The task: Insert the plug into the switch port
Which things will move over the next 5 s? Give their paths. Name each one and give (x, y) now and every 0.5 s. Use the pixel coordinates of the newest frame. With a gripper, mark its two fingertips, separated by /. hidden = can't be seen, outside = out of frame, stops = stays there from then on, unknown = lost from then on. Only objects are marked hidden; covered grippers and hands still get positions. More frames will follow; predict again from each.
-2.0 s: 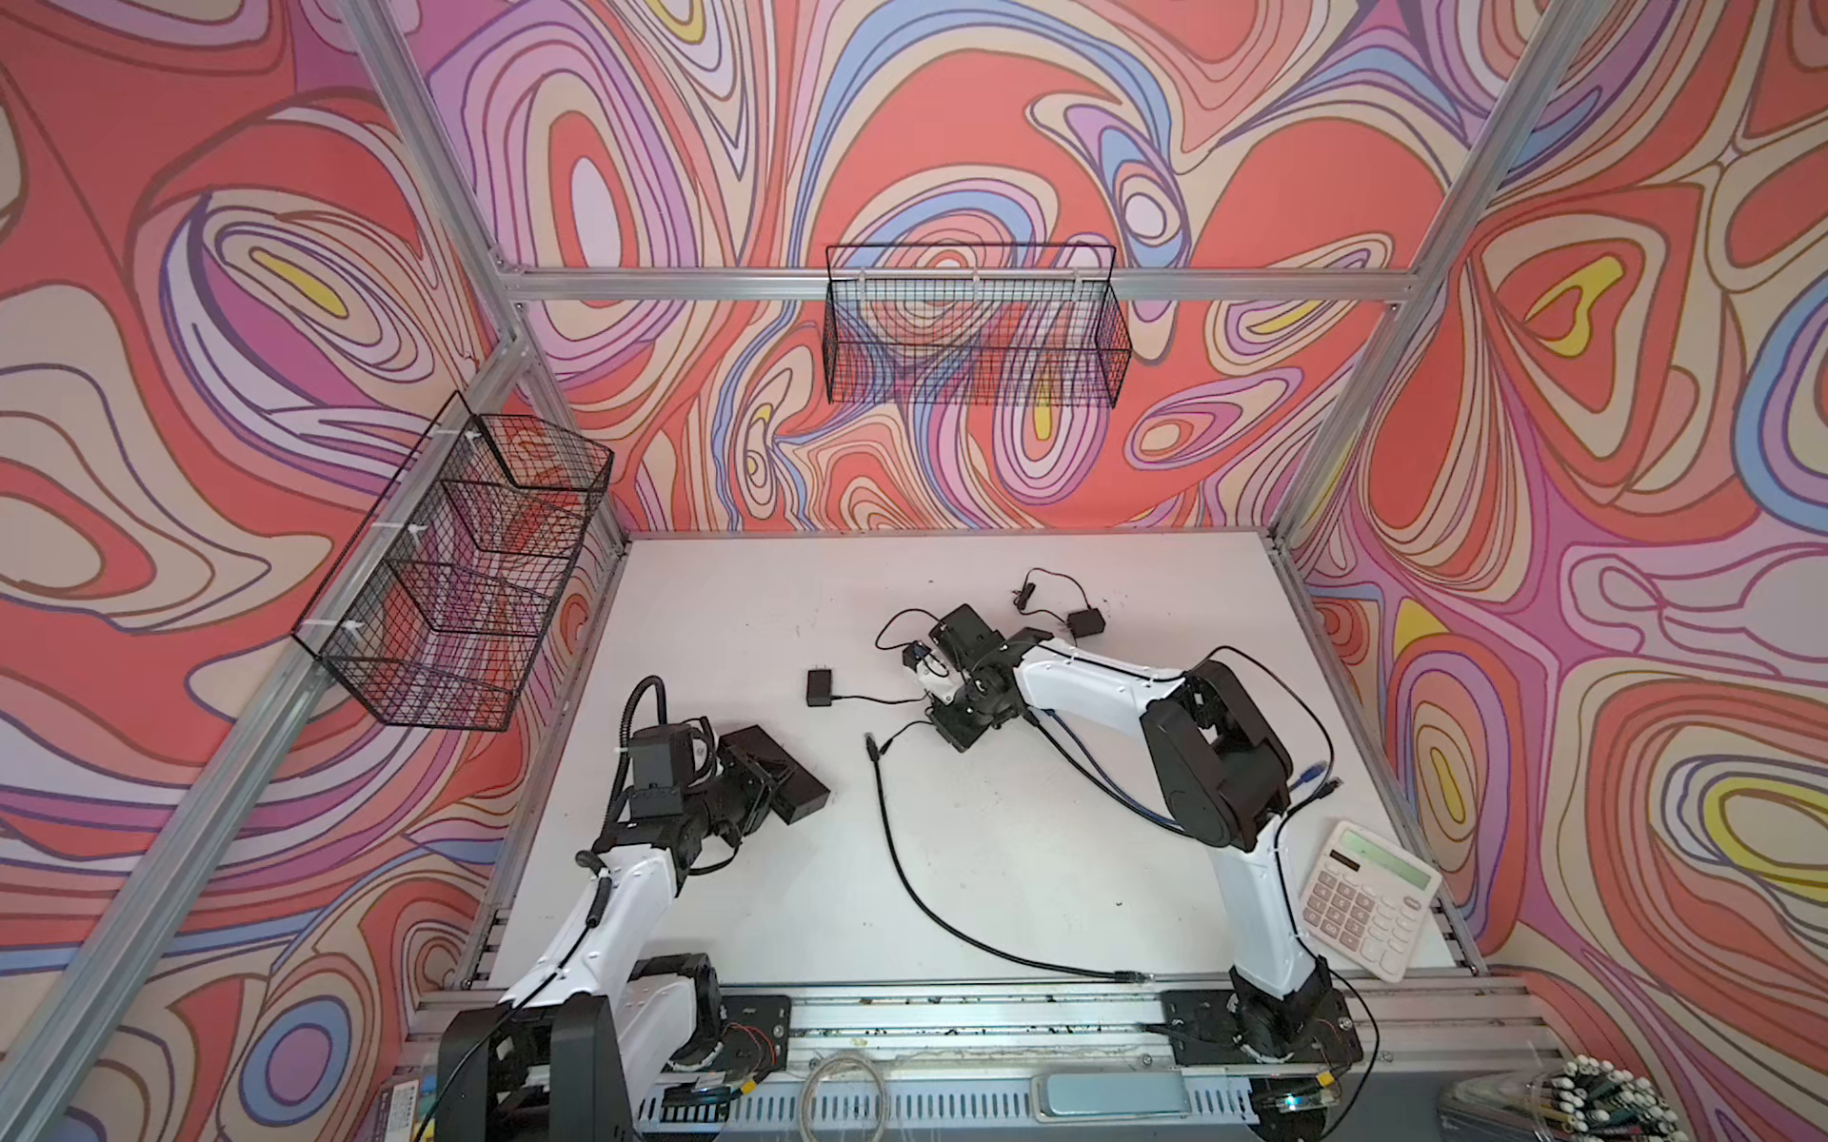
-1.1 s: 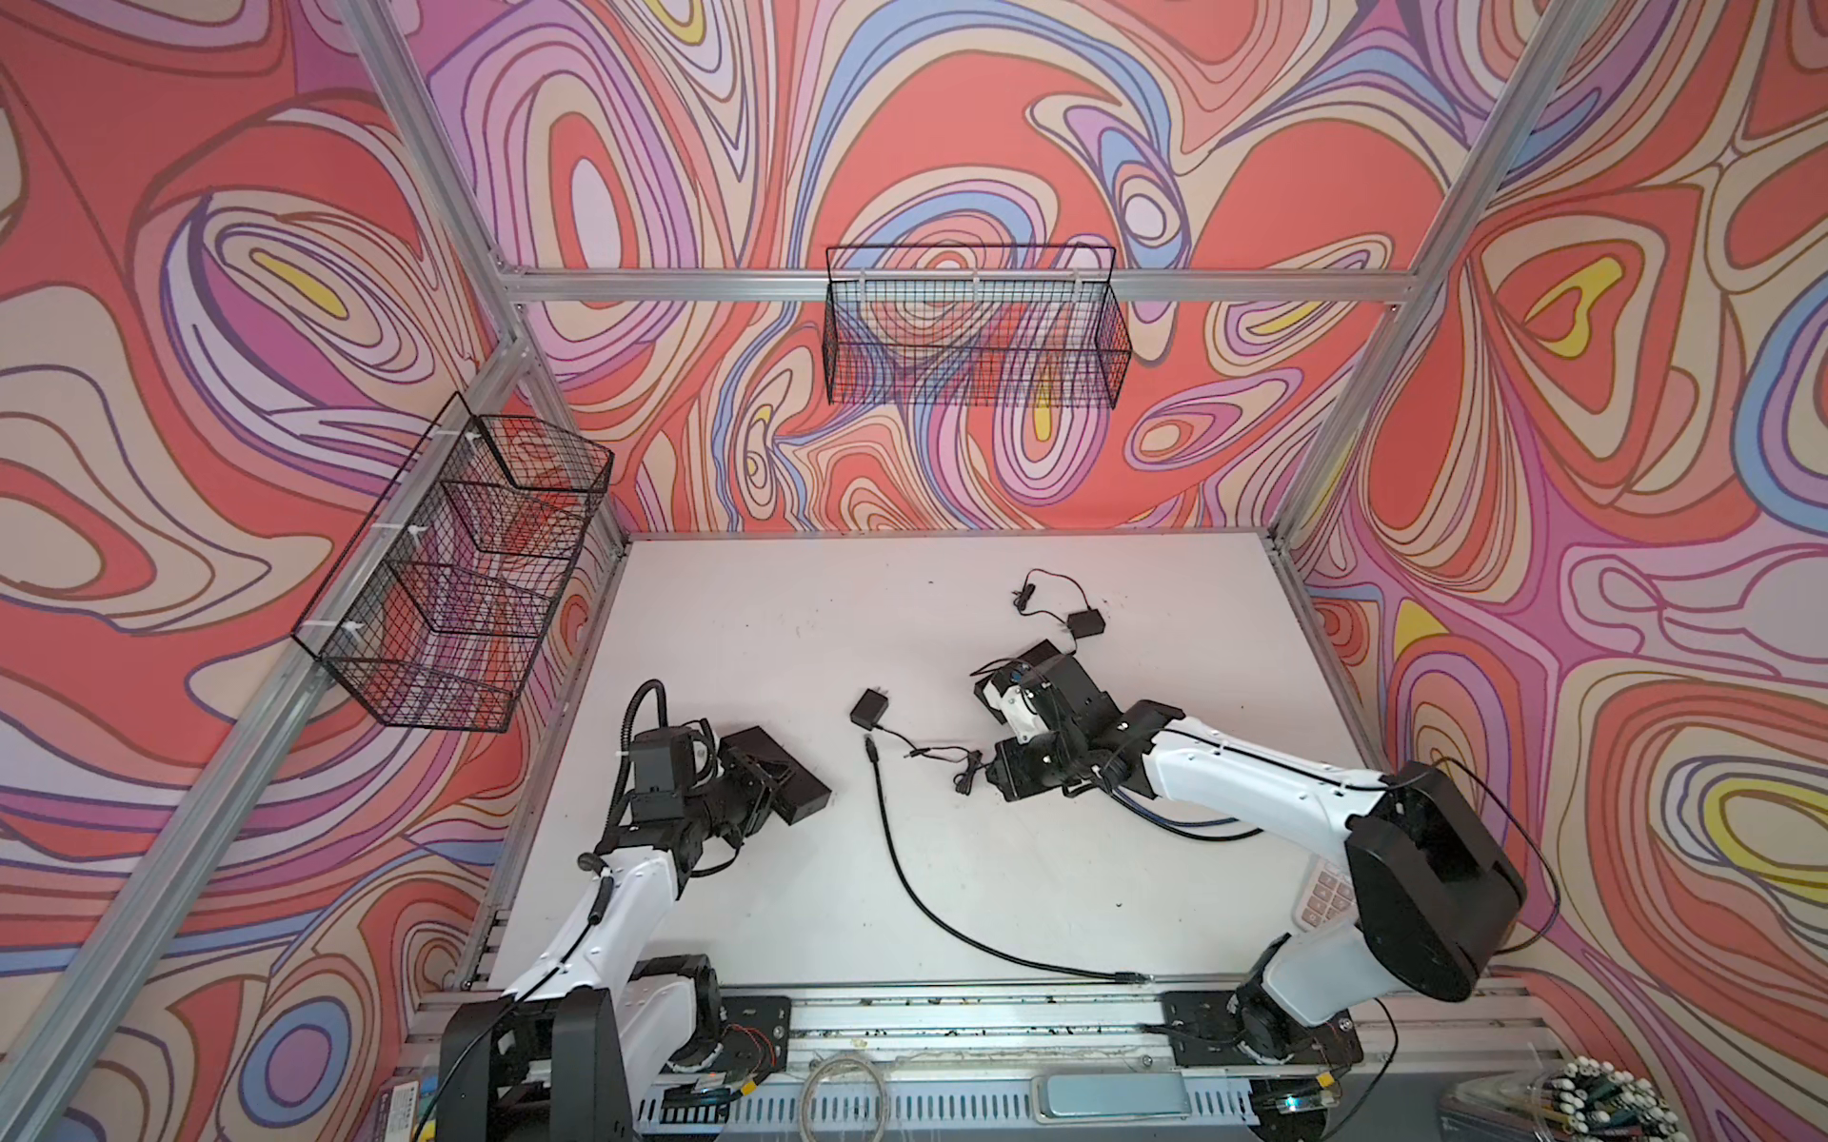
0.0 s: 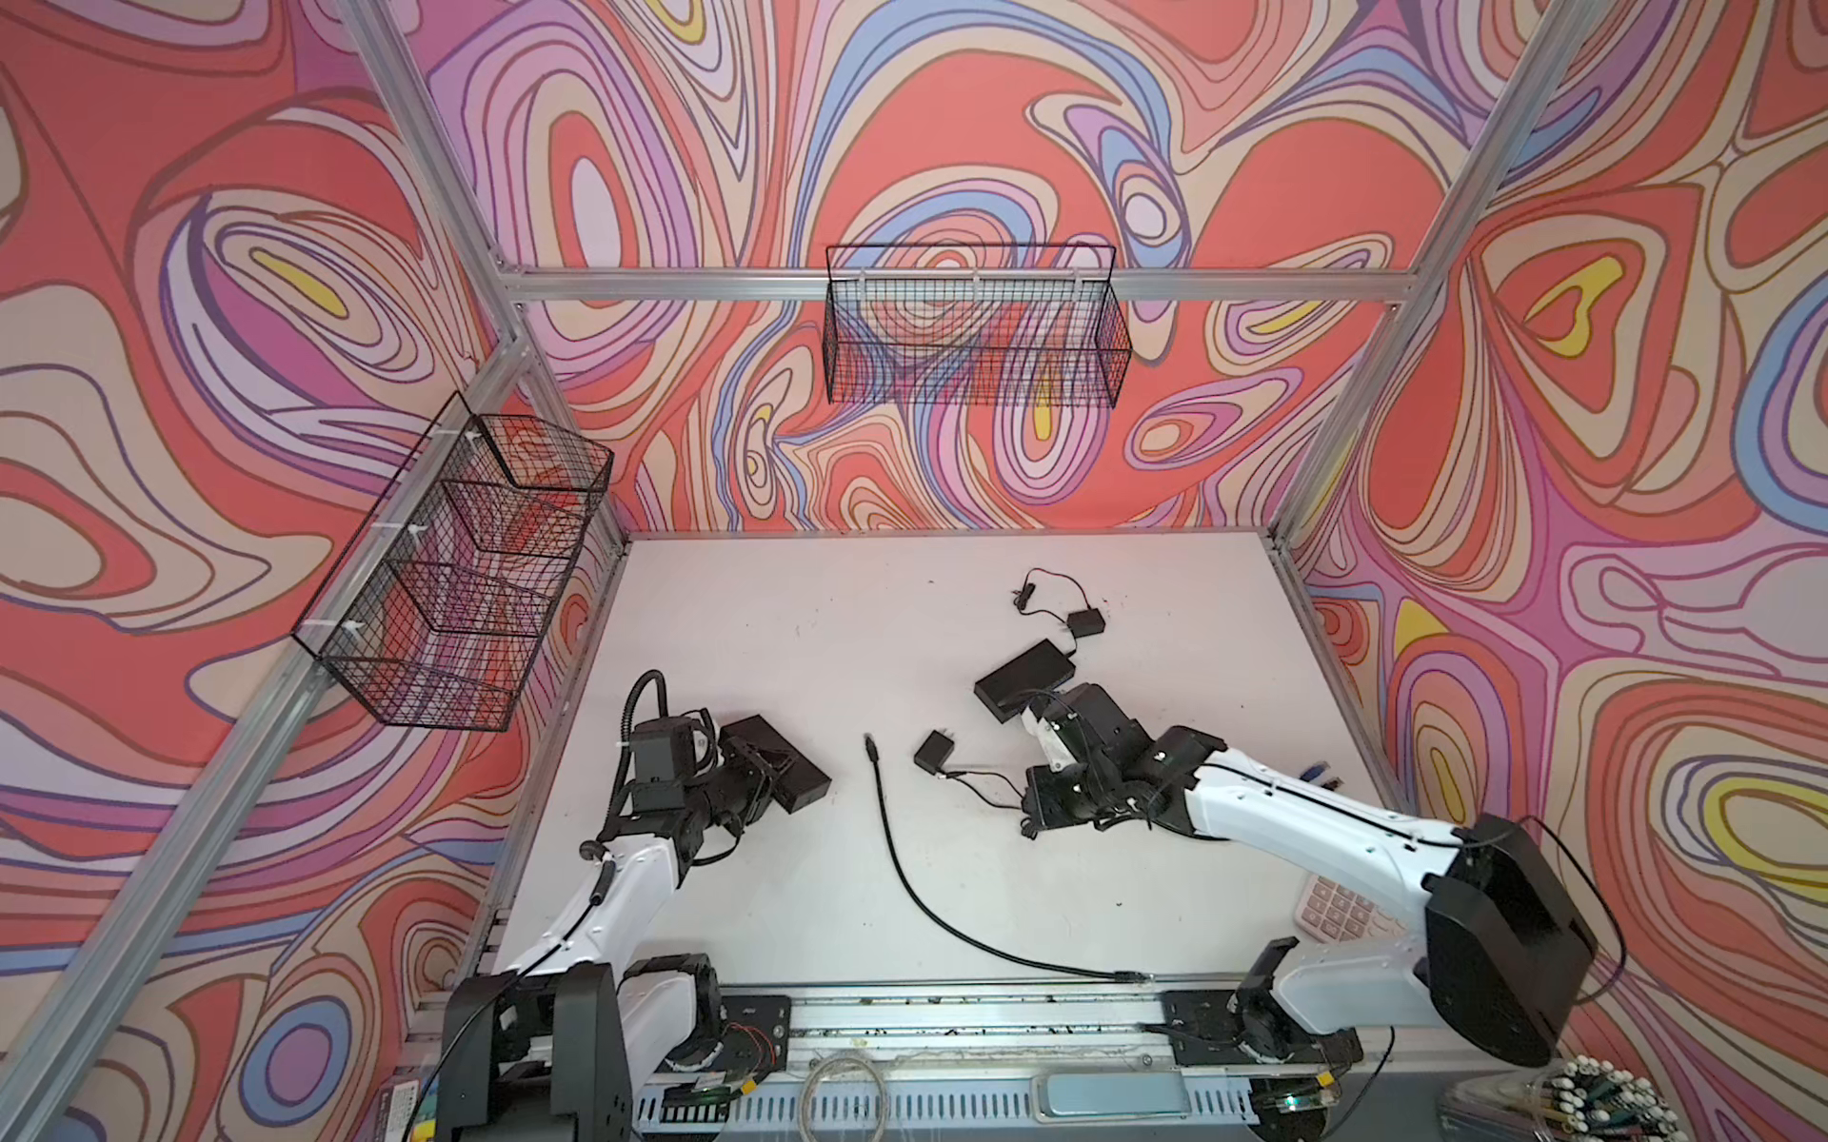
robot's right gripper: (1024, 806)/(1024, 806) (956, 793)/(956, 793) (943, 806)/(943, 806) (935, 807)/(948, 804) (928, 792)/(947, 782) (924, 797)/(934, 781) (909, 805)/(915, 790) (905, 806)/(911, 791) stops

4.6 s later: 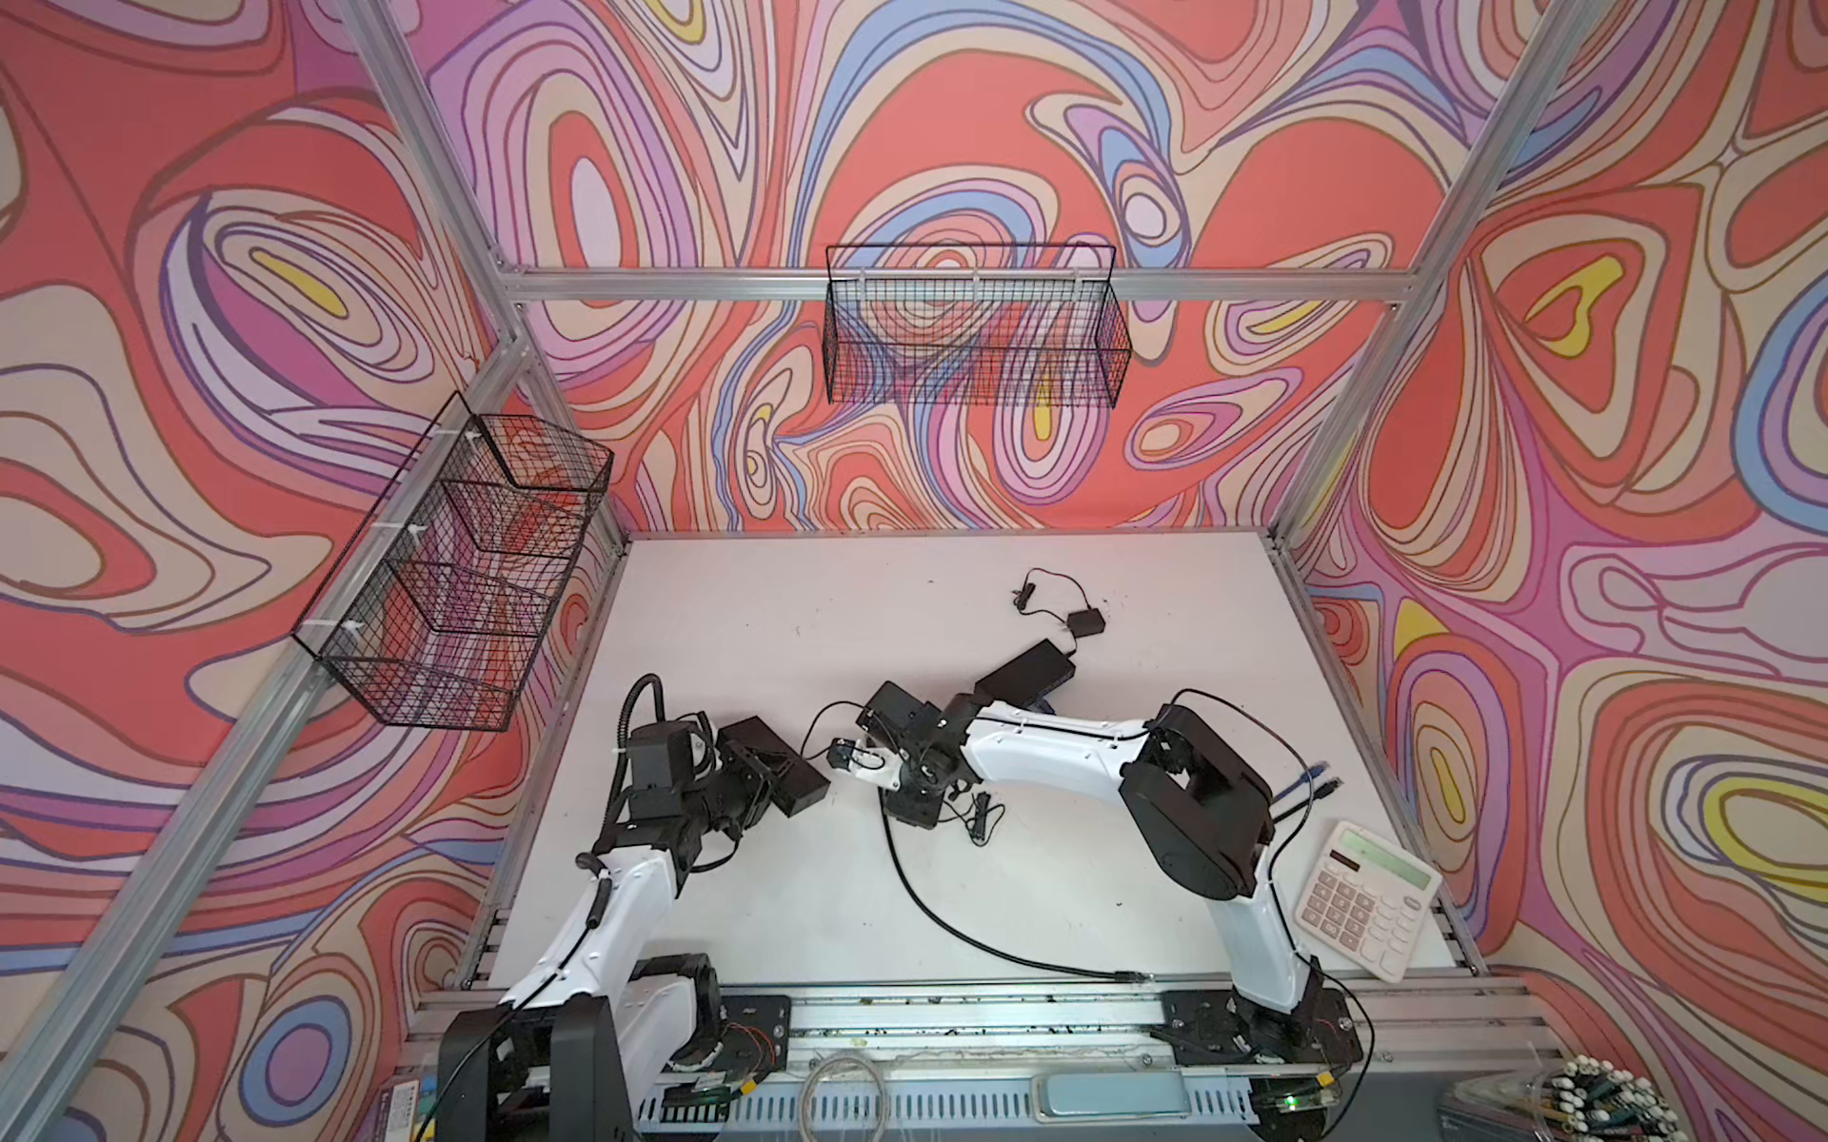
black network switch: (774, 765) (781, 750) (787, 734) (817, 705) stops
robot's left gripper: (786, 772)/(792, 758) (787, 772)/(793, 759) (794, 746)/(799, 733) (831, 711)/(837, 699) (845, 710)/(851, 698) stops
robot's right gripper: (901, 807)/(904, 798) (901, 799)/(901, 798) (894, 765)/(894, 764) (881, 776)/(882, 775) (878, 771)/(878, 770) stops

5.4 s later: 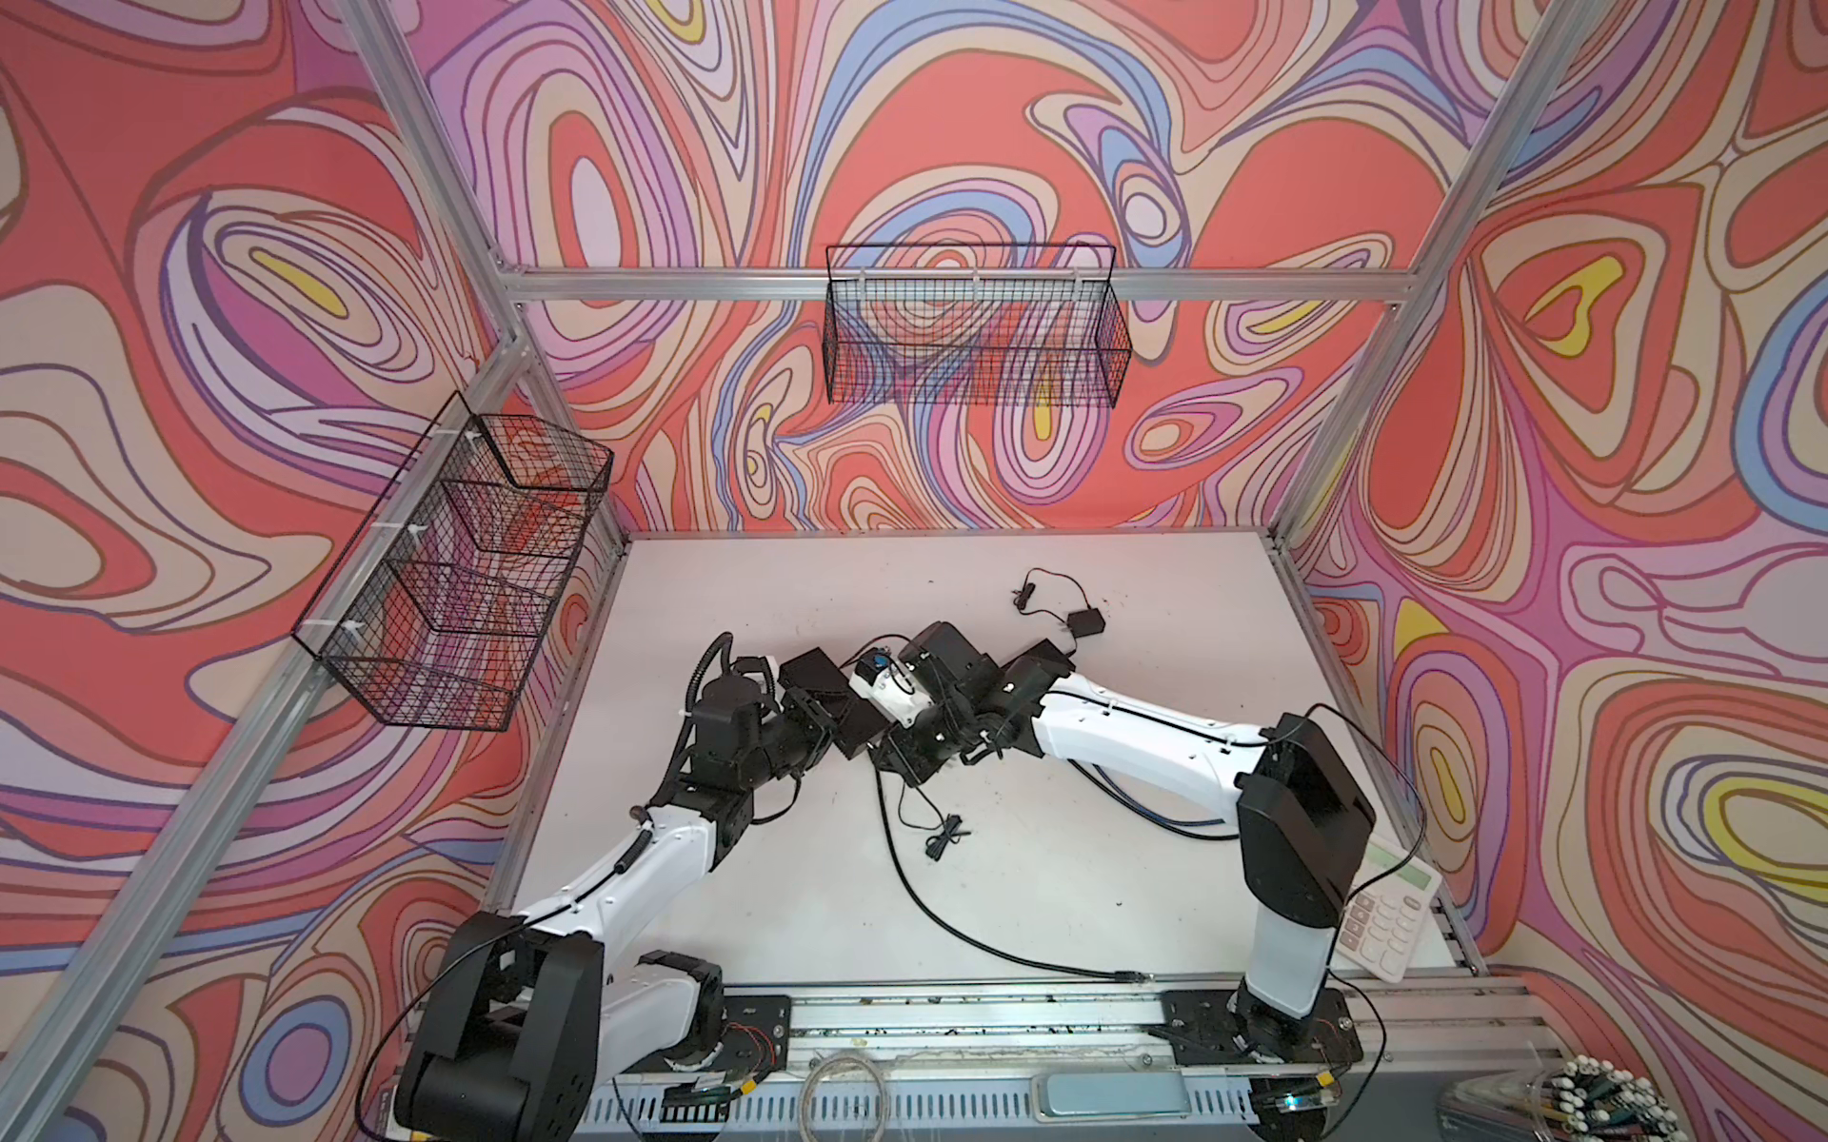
black network switch: (831, 699) (837, 694) (838, 689) (839, 683) (837, 674) (848, 676) (876, 695) (887, 716) (877, 735) (893, 743) (904, 746)
robot's left gripper: (849, 709)/(855, 698) (854, 701)/(860, 691) (858, 696)/(864, 686) (858, 693)/(865, 684) (859, 683)/(866, 674) (864, 682)/(871, 674) (890, 704)/(898, 695) (914, 724)/(921, 714) (881, 754)/(891, 743) (902, 757)/(914, 748) (941, 755)/(955, 742)
robot's right gripper: (877, 762)/(878, 761) (874, 759)/(875, 758) (874, 754)/(874, 753) (871, 747)/(872, 747) (870, 735)/(871, 734) (875, 736)/(877, 735) (907, 744)/(933, 730) (952, 770)/(986, 758) (952, 777)/(987, 765) (963, 761)/(998, 751) (976, 767)/(1012, 755)

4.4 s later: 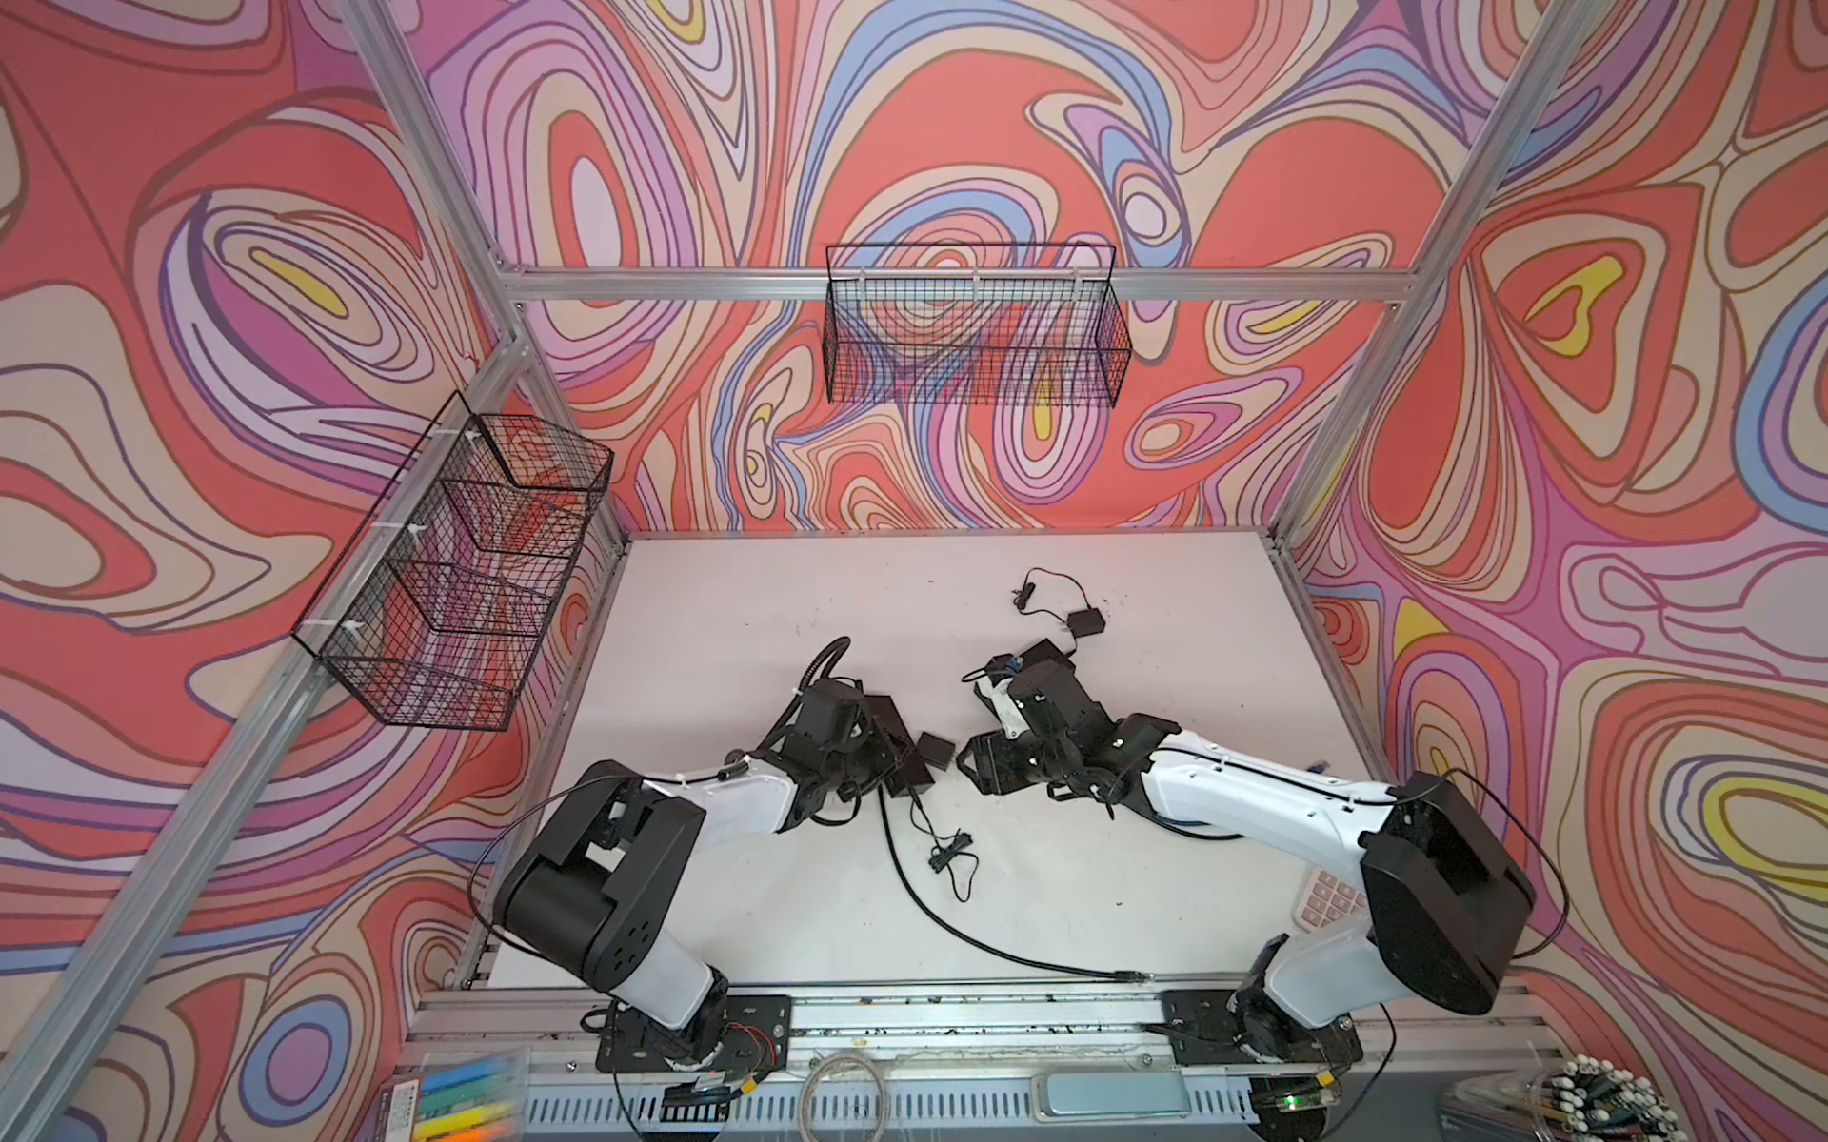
black power adapter with thin cord: (937, 779) (945, 785) (952, 791) (960, 796) (967, 795) (973, 794) (986, 790) stops
robot's left gripper: (899, 756)/(911, 747) (944, 754)/(956, 743) (909, 763)/(940, 735) (837, 747)/(880, 713) (774, 779)/(822, 739) (772, 788)/(821, 750) (784, 788)/(838, 759) (822, 758)/(868, 732) (860, 747)/(894, 723) (871, 752)/(898, 730) (872, 756)/(896, 736)
robot's right gripper: (959, 763)/(994, 752) (976, 764)/(1012, 753) (955, 765)/(991, 754) (916, 776)/(961, 756) (914, 780)/(962, 755) (920, 783)/(954, 757) (928, 775)/(949, 734) (945, 789)/(957, 741) (931, 796)/(938, 745) (918, 788)/(922, 735) (907, 782)/(908, 729)

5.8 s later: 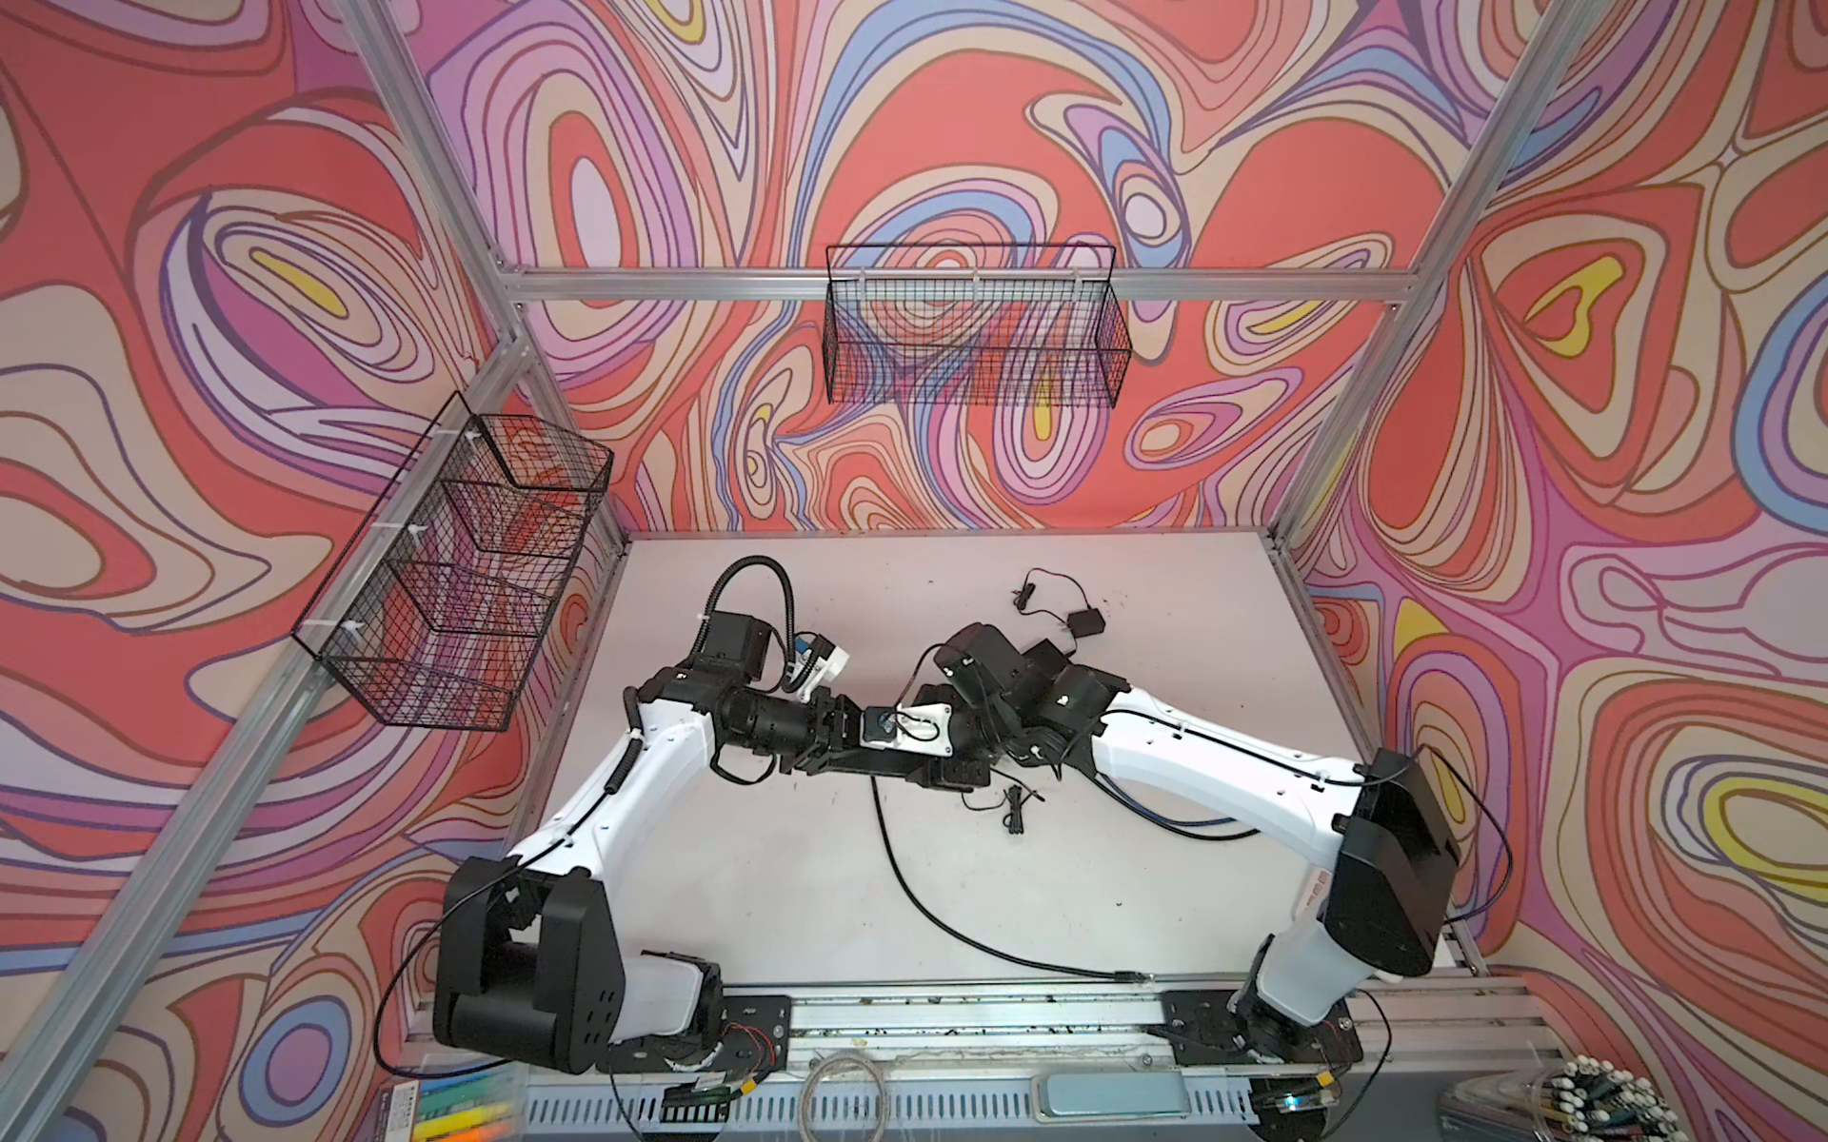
black network switch: (891, 751) (891, 749) (887, 736) (876, 691) (861, 654) (852, 641) (848, 642) (846, 641) (843, 640) (843, 648) (839, 669)
black power adapter with thin cord: (994, 782) (994, 782) (991, 782) (988, 773) (985, 763) stops
black ethernet cable: (948, 925) (948, 925) (948, 925) (948, 925) (948, 925) (948, 925) (948, 925) (948, 925) (948, 925) (969, 925) (995, 916)
robot's left gripper: (876, 753)/(891, 742) (880, 752)/(890, 746) (879, 741)/(889, 733) (869, 698)/(880, 688) (859, 666)/(871, 656) (847, 640)/(858, 630) (845, 647)/(856, 636) (841, 645)/(851, 633) (839, 645)/(849, 634) (838, 650)/(849, 639) (833, 682)/(841, 669)
robot's right gripper: (909, 778)/(908, 725) (909, 781)/(912, 725) (942, 763)/(978, 693) (945, 813)/(988, 763) (921, 793)/(971, 775) (873, 764)/(906, 760) (860, 759)/(881, 757) (848, 764)/(864, 762) (854, 764)/(857, 763) (855, 761)/(858, 760) (897, 766)/(900, 764)

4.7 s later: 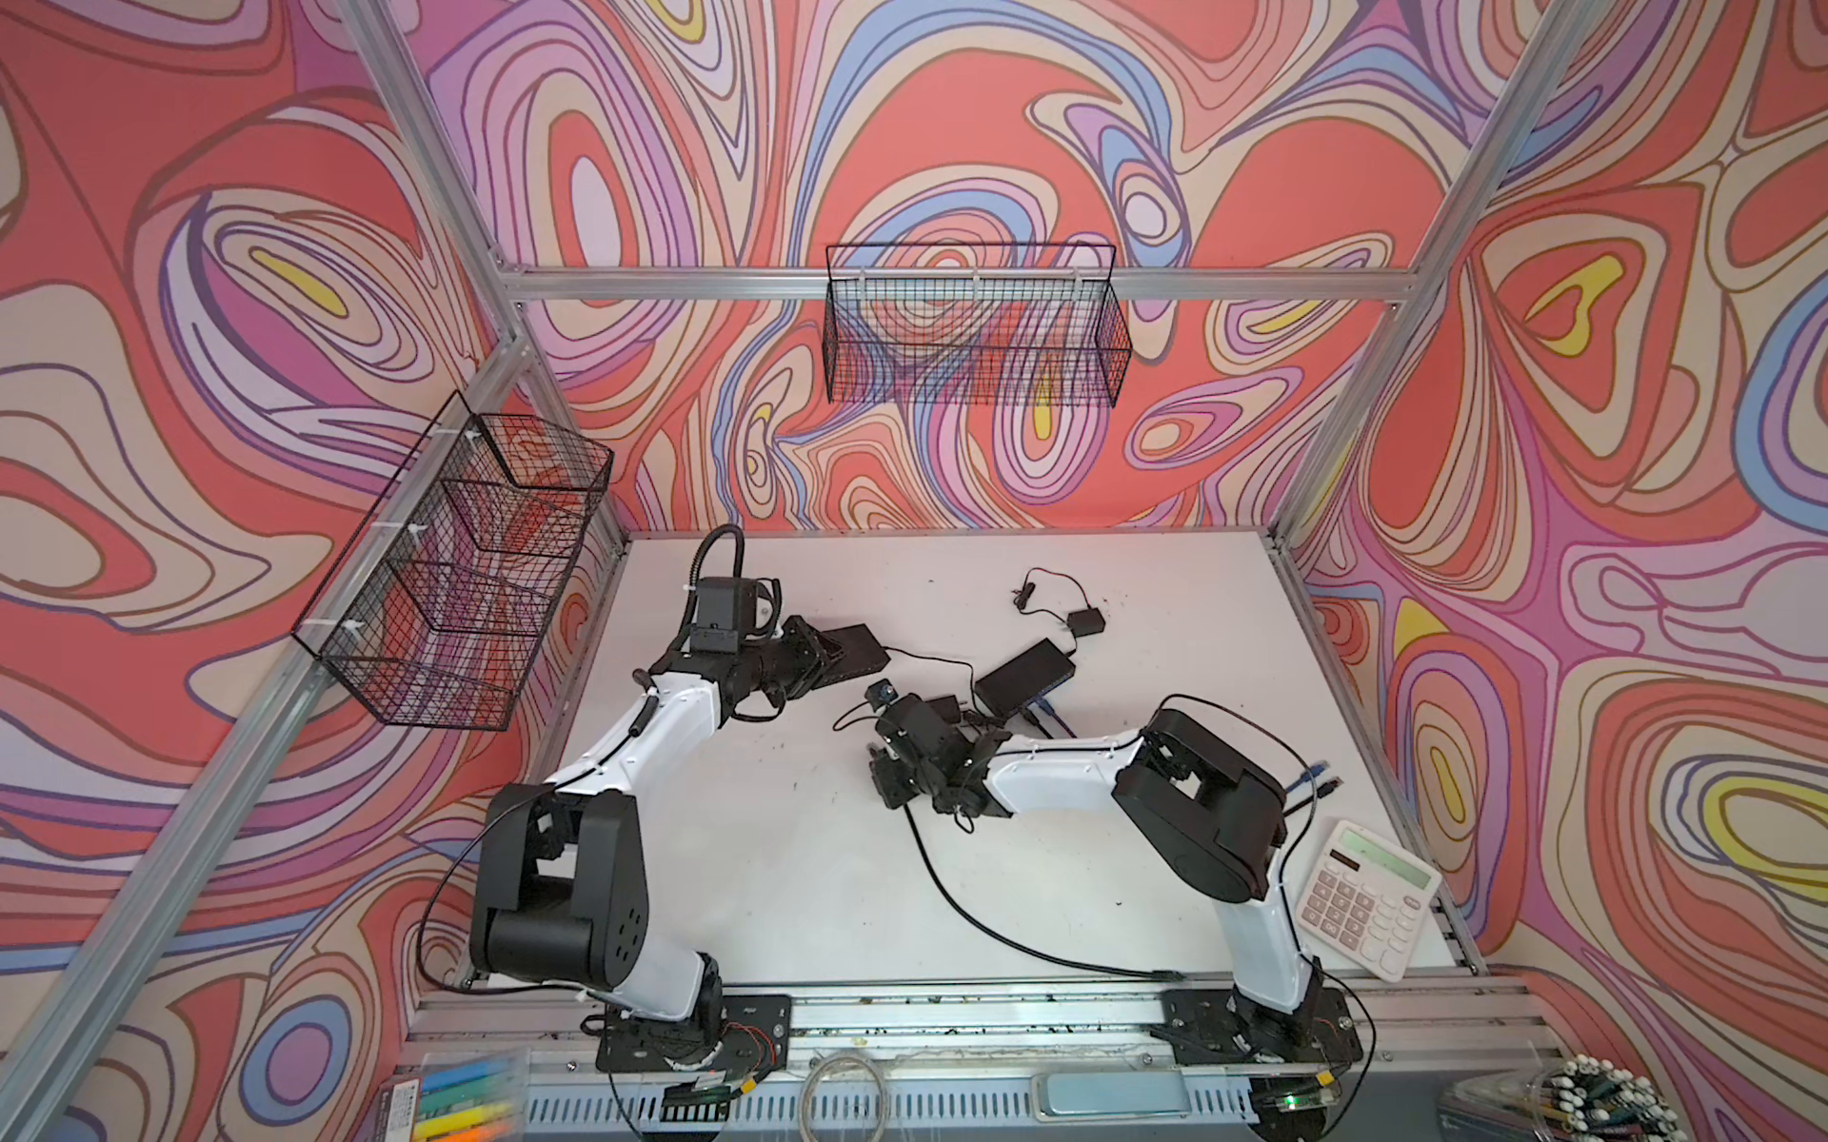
black network switch: (843, 654) (837, 679) (832, 682) stops
black ethernet cable: (983, 925) (1002, 911) (988, 892) (972, 875) stops
robot's right gripper: (880, 764)/(883, 763) (888, 758)/(892, 756) (870, 740)/(873, 738) (858, 722)/(861, 720) stops

